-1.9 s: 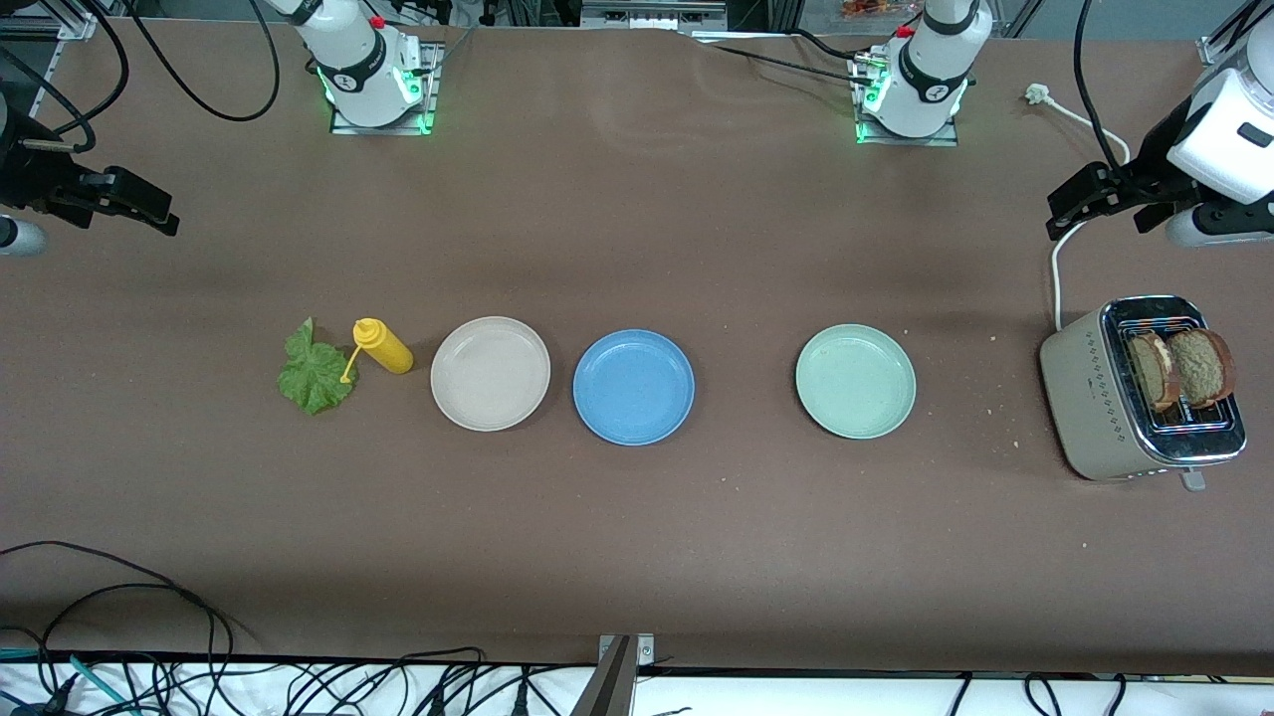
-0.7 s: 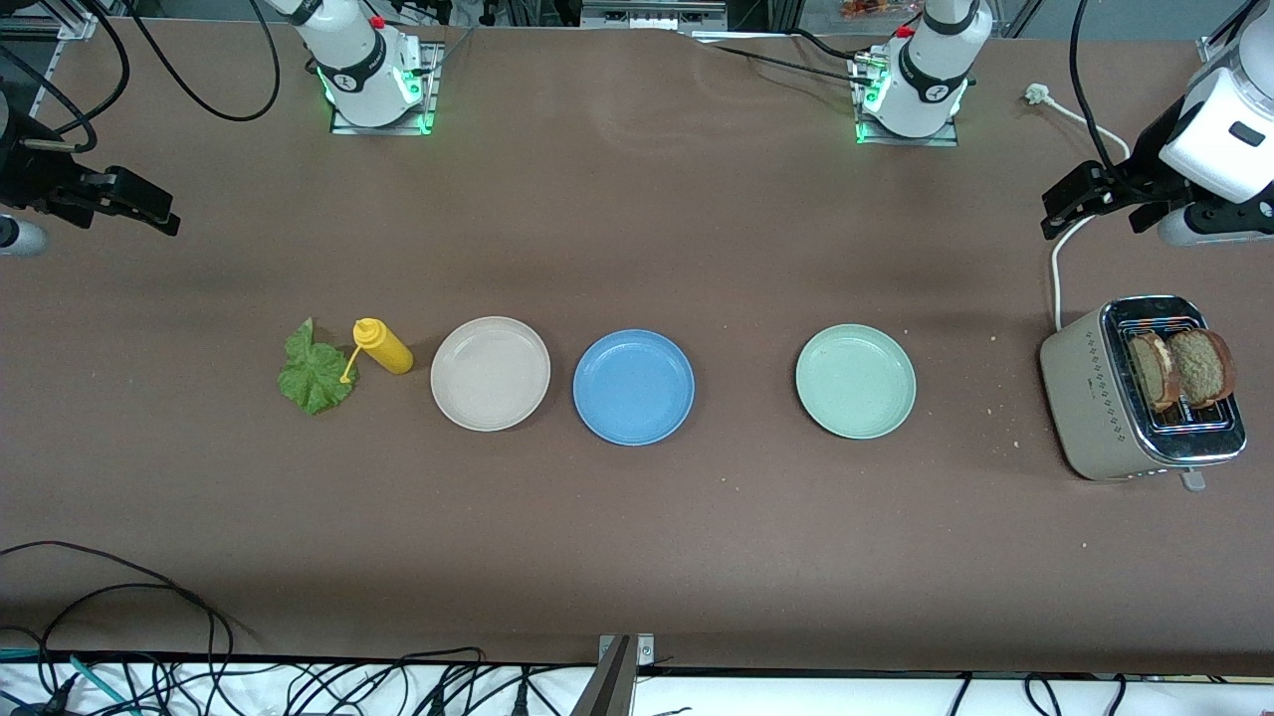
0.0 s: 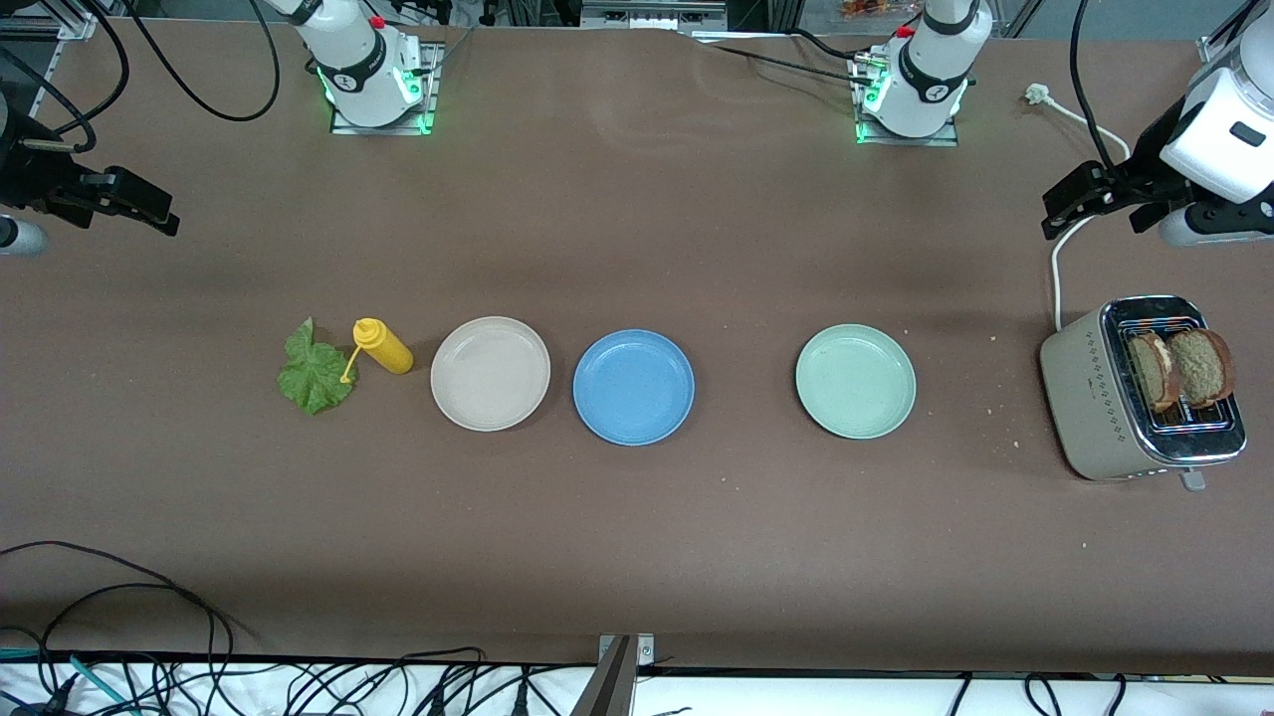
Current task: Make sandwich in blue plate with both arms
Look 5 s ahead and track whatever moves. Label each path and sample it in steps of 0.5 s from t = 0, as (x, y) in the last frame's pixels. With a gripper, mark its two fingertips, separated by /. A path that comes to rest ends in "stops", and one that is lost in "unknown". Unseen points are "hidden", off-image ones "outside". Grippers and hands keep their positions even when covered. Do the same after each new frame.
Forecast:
robot's left gripper: (1049, 225)/(1132, 219) (1050, 225)/(1133, 219) (1050, 225)/(1133, 219) (1050, 225)/(1133, 219) (1050, 225)/(1133, 219) (1050, 225)/(1133, 219) (1051, 225)/(1134, 219) (1051, 225)/(1134, 219) (1052, 225)/(1134, 219) (1055, 229)/(1137, 222) (1078, 254)/(1155, 242)

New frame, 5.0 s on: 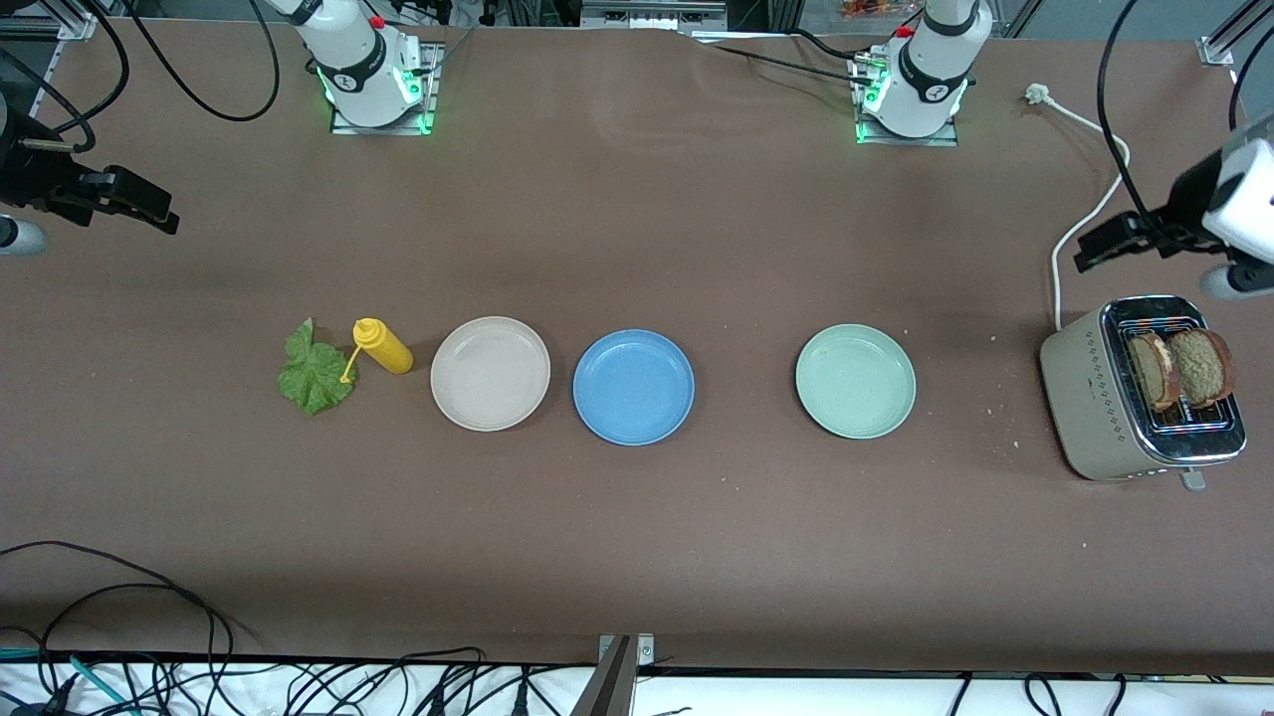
toast bread slice: (1153, 372) (1153, 372) (1153, 372) (1153, 372) (1153, 372) (1153, 372) (1153, 372) (1177, 369) (1210, 350) (1172, 357) (1021, 368)
robot's left gripper: (1083, 259)/(1160, 246) (1097, 307)/(1176, 292) (1106, 352)/(1178, 339) (1106, 365)/(1174, 353) (1128, 360)/(1195, 345) (1137, 361)/(1186, 350) (1153, 357)/(1163, 355) (1188, 352)/(1196, 350) (1253, 306)/(1261, 305) (1197, 317)/(1205, 317) (1042, 335)/(1048, 336)

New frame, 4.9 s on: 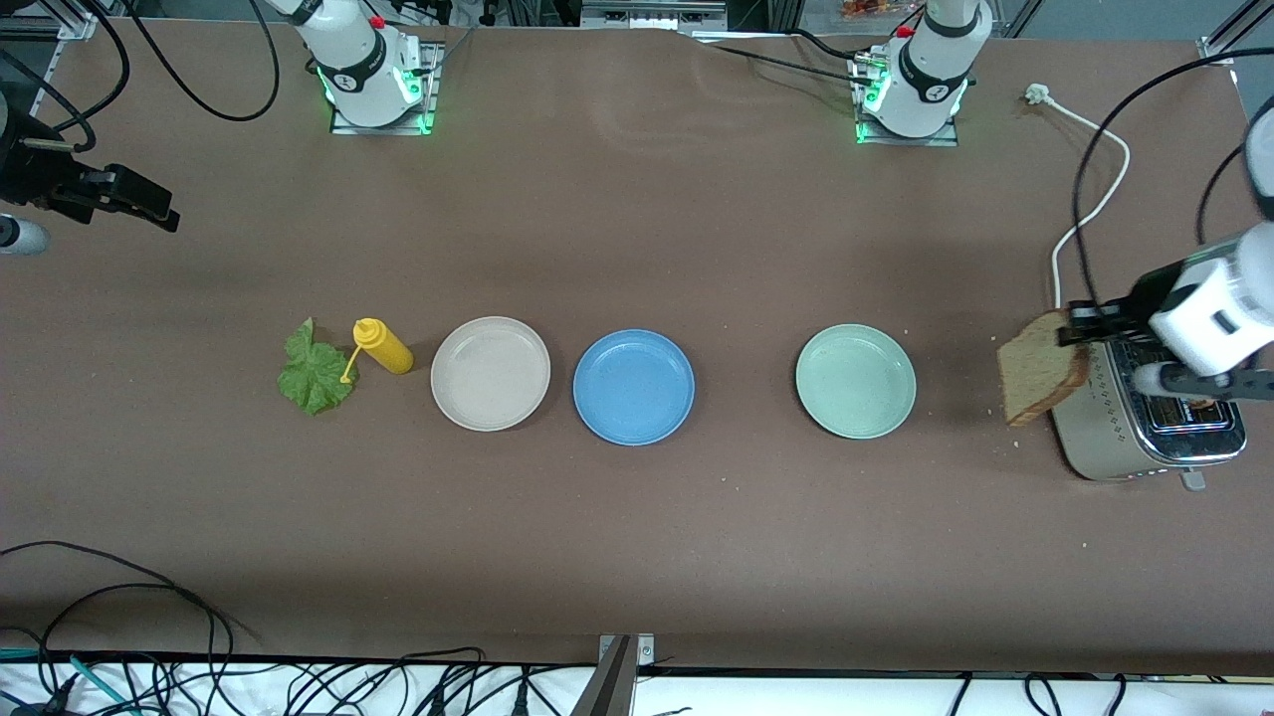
toast bread slice: (1041, 368) (871, 368) (754, 365) (663, 365) (636, 369) (622, 377) (627, 389) (633, 398) stops
robot's left gripper: (1062, 333)/(1068, 333) (884, 343)/(889, 343) (775, 343)/(780, 343) (669, 347)/(674, 346) (635, 353)/(640, 353) (631, 356)/(636, 356) (629, 363)/(633, 363) (653, 393)/(678, 390) (662, 405)/(708, 402) (716, 425)/(761, 418) (842, 427)/(898, 425)
robot's right gripper: (93, 216)/(171, 224) (93, 216)/(172, 224) (93, 216)/(172, 224) (93, 216)/(172, 224) (93, 216)/(171, 224) (93, 216)/(172, 224) (93, 216)/(172, 224) (91, 216)/(169, 224) (107, 231)/(183, 238) (148, 281)/(219, 284) (193, 345)/(255, 343)

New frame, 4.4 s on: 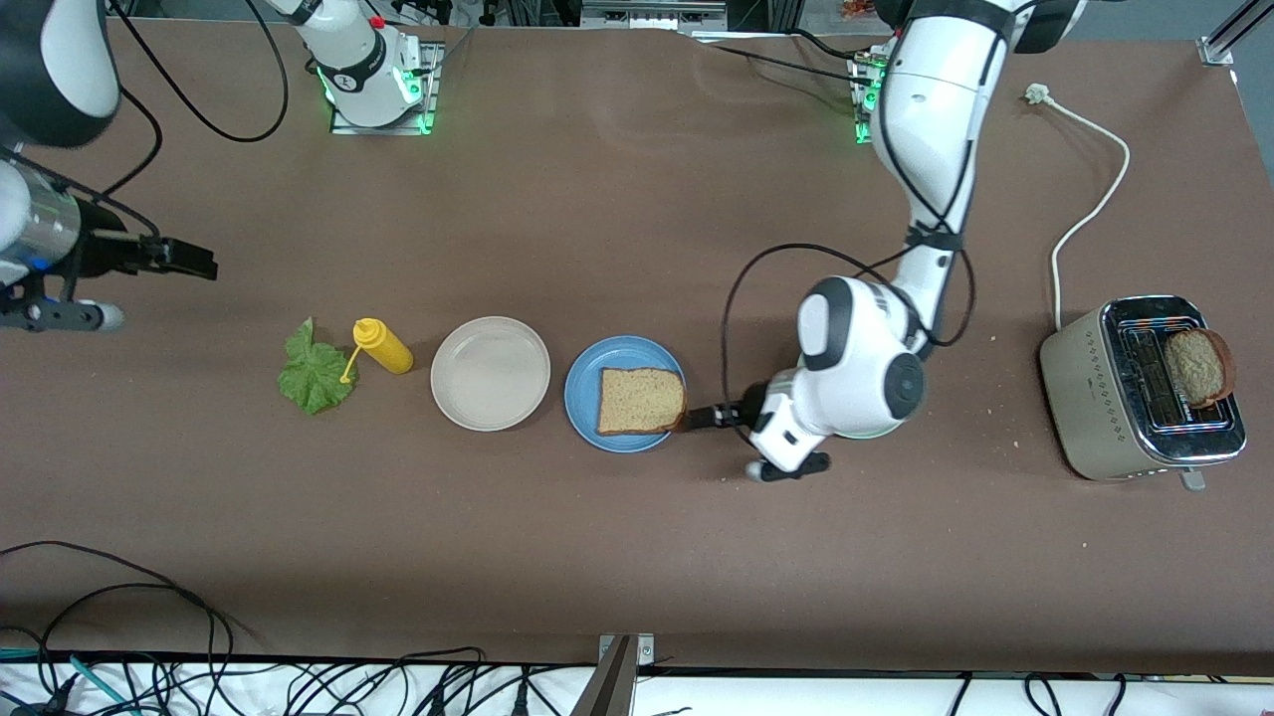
green lettuce leaf: (315, 372) (315, 372) (315, 372) (315, 372) (297, 365) (279, 357) (290, 335) (394, 321) (537, 336) (610, 367) (623, 395)
robot's left gripper: (687, 417)/(732, 411) (816, 440)/(867, 434) (921, 375)/(990, 378) (1029, 276)/(1108, 276) (1065, 237)/(1151, 234) stops
robot's right gripper: (137, 264)/(209, 269) (183, 330)/(247, 329) (240, 366)/(294, 364) (272, 357)/(320, 355) (296, 355)/(314, 354) (281, 352)/(289, 352) (249, 315)/(255, 315) (394, 305)/(401, 305) (532, 330)/(538, 329) (600, 370)/(605, 369) (598, 383)/(625, 376)

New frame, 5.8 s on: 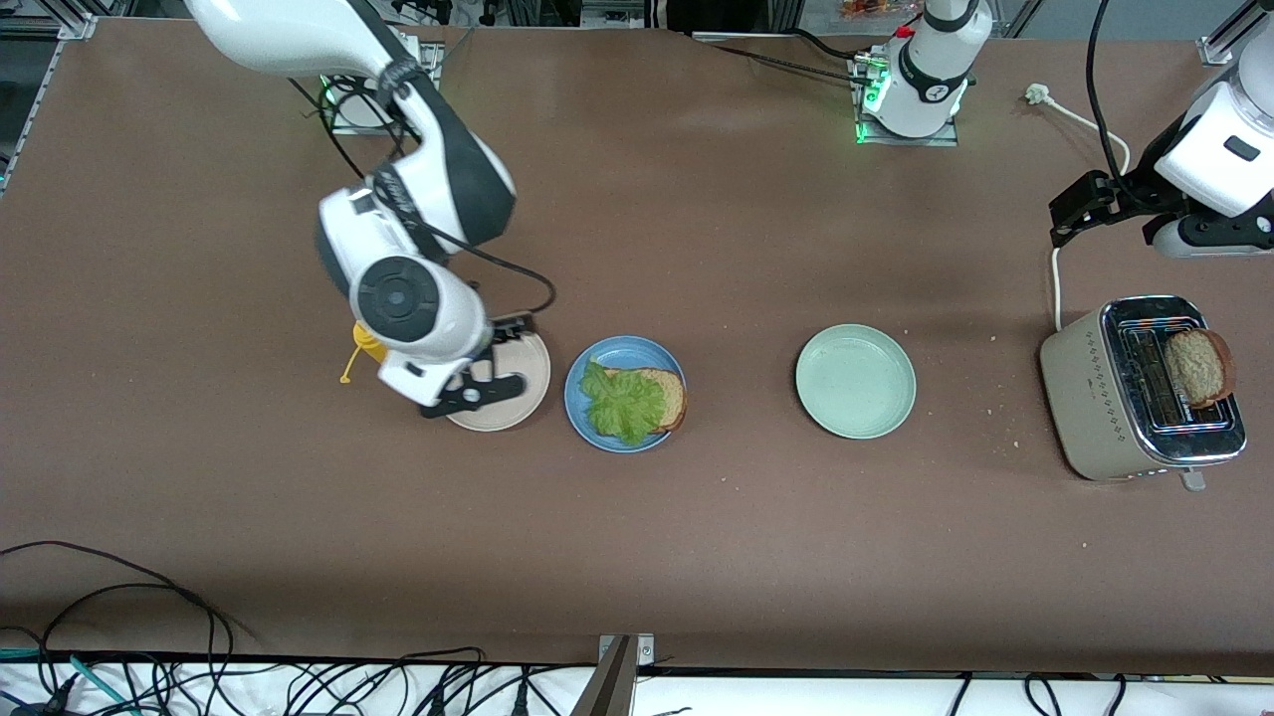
yellow mustard bottle: (382, 346) (382, 346) (382, 346) (382, 346) (382, 346) (382, 346) (382, 346) (382, 344) (377, 361) (372, 378) (411, 387)
robot's right gripper: (457, 351)/(518, 336) (310, 315)/(375, 293) (220, 308)/(269, 272) (265, 338)/(288, 289) (301, 362)/(314, 308) (348, 361)/(353, 309) (375, 369)/(379, 316) (402, 360)/(402, 327) (401, 351)/(402, 343) (383, 372)/(383, 368) (412, 376)/(413, 372)

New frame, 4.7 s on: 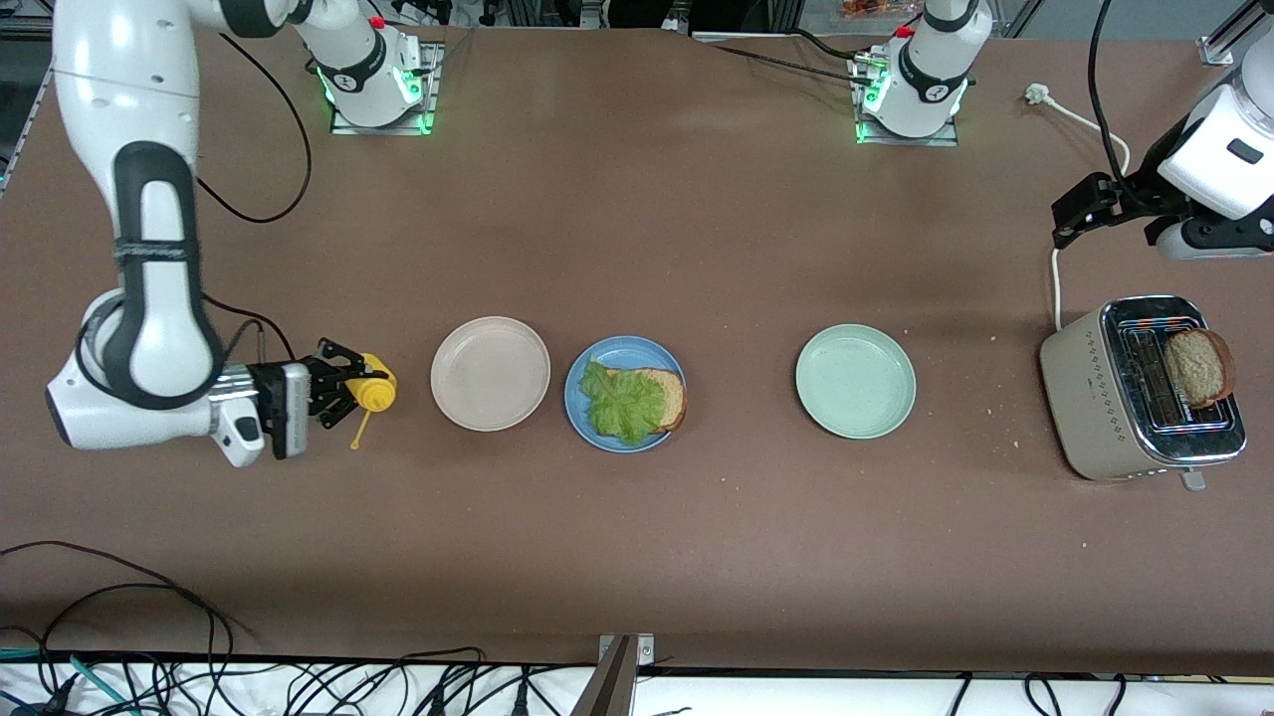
yellow mustard bottle: (370, 384) (429, 388) (475, 380) (508, 361) (492, 361) (474, 363) (455, 364) (402, 357) (371, 351) stops
robot's left gripper: (1060, 234)/(1146, 231) (1061, 234)/(1147, 231) (1061, 234)/(1148, 231) (1061, 234)/(1148, 231) (1062, 234)/(1148, 231) (1063, 235)/(1149, 231) (1087, 240)/(1172, 232) (1118, 284)/(1196, 269) (1109, 307)/(1183, 282) (1150, 315)/(1227, 303) (1197, 350)/(1270, 341)
robot's right gripper: (387, 377)/(387, 373) (423, 377)/(424, 373) (461, 374)/(462, 370) (497, 366)/(497, 362) (494, 370)/(494, 366) (494, 353)/(495, 348) (445, 364)/(445, 360) (414, 361)/(413, 358) (384, 350)/(383, 347) (395, 346)/(394, 343) (399, 350)/(396, 342)

